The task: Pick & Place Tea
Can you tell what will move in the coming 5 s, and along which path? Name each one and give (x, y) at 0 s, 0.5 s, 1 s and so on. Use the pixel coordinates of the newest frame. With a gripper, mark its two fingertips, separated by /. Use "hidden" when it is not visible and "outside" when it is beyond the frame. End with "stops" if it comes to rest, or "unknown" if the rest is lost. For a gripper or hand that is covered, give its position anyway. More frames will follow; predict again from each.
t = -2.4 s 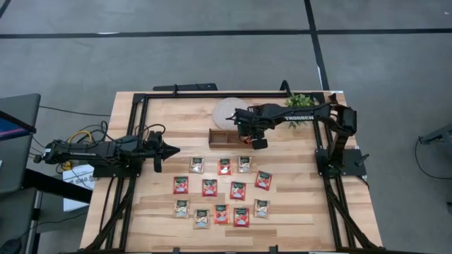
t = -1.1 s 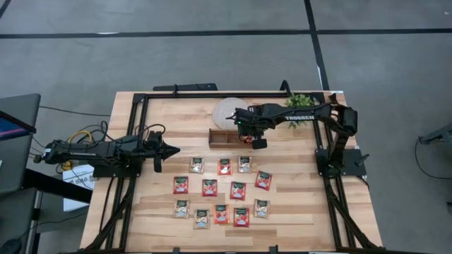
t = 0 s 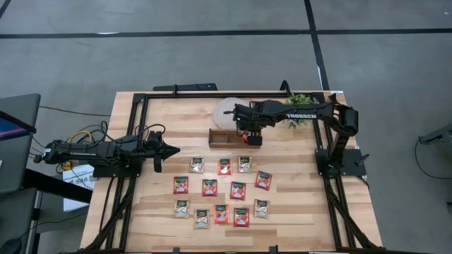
robot's right gripper: (250, 126)/(250, 126) (253, 125)/(253, 125) (254, 125)/(254, 125) (254, 129)/(254, 129) (255, 129)/(255, 129) (255, 128)/(255, 128) (256, 129)/(256, 129) stops

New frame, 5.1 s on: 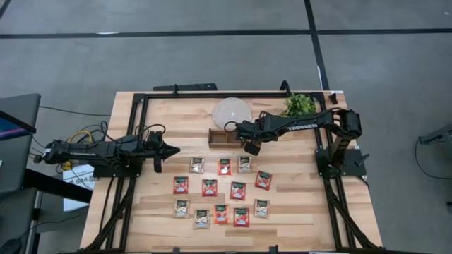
robot's right gripper: (255, 133)/(256, 131) (258, 134)/(260, 129) (248, 152)/(247, 147) (234, 161)/(233, 155) (228, 165)/(228, 159) (228, 164)/(227, 158) (227, 162)/(227, 157) (228, 162)/(228, 157) (229, 160)/(229, 155) (228, 163)/(229, 158) (229, 164)/(229, 160)

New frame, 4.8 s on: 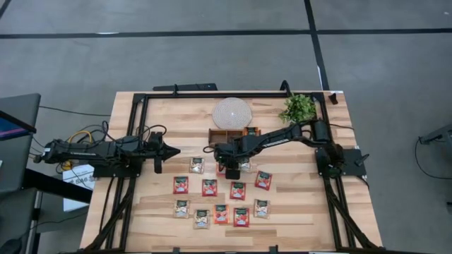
orange tea packet: (223, 167) hidden hidden hidden hidden (249, 138) (251, 137) hidden hidden hidden hidden
robot's right gripper: (228, 164)/(228, 159) (231, 163)/(231, 161) (231, 160)/(231, 160) (236, 151)/(236, 151) (252, 136)/(252, 136) (255, 134)/(255, 134) (257, 137)/(257, 137) (258, 134)/(258, 134) (256, 134)/(256, 134) (257, 134)/(257, 132) (259, 134)/(259, 129)

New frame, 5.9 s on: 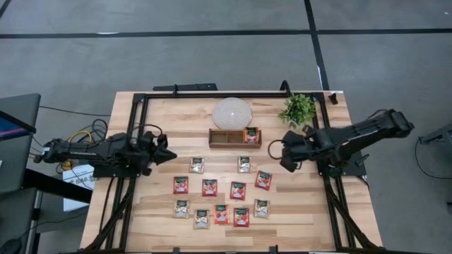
robot's left gripper: (177, 156)/(177, 156) (199, 159)/(199, 159) (220, 172)/(220, 172) (220, 173)/(220, 173) (221, 173)/(221, 173) (221, 173)/(221, 173) (220, 171)/(223, 172) (224, 176)/(229, 182) (225, 188)/(229, 199) (223, 208)/(225, 220) (222, 210)/(224, 222)

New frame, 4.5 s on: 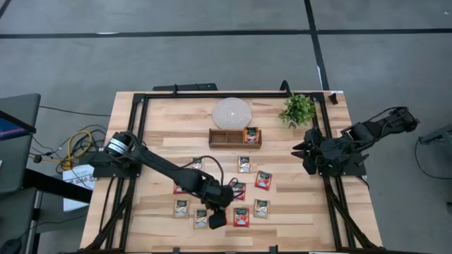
robot's left gripper: (223, 208)/(225, 220) (222, 210)/(224, 222) (223, 200)/(227, 212) (224, 196)/(228, 209) (223, 195)/(226, 208) (225, 196)/(225, 209) (224, 194)/(225, 203) (225, 193)/(226, 197) (226, 192)/(226, 192) (230, 189)/(230, 189) (244, 178)/(244, 178)
robot's right gripper: (291, 153)/(293, 149) (292, 153)/(293, 149) (292, 153)/(293, 149) (292, 153)/(293, 149) (292, 153)/(293, 149) (292, 153)/(293, 149) (292, 153)/(293, 149) (292, 153)/(293, 149) (292, 153)/(293, 149) (291, 153)/(293, 149) (284, 162)/(284, 157)

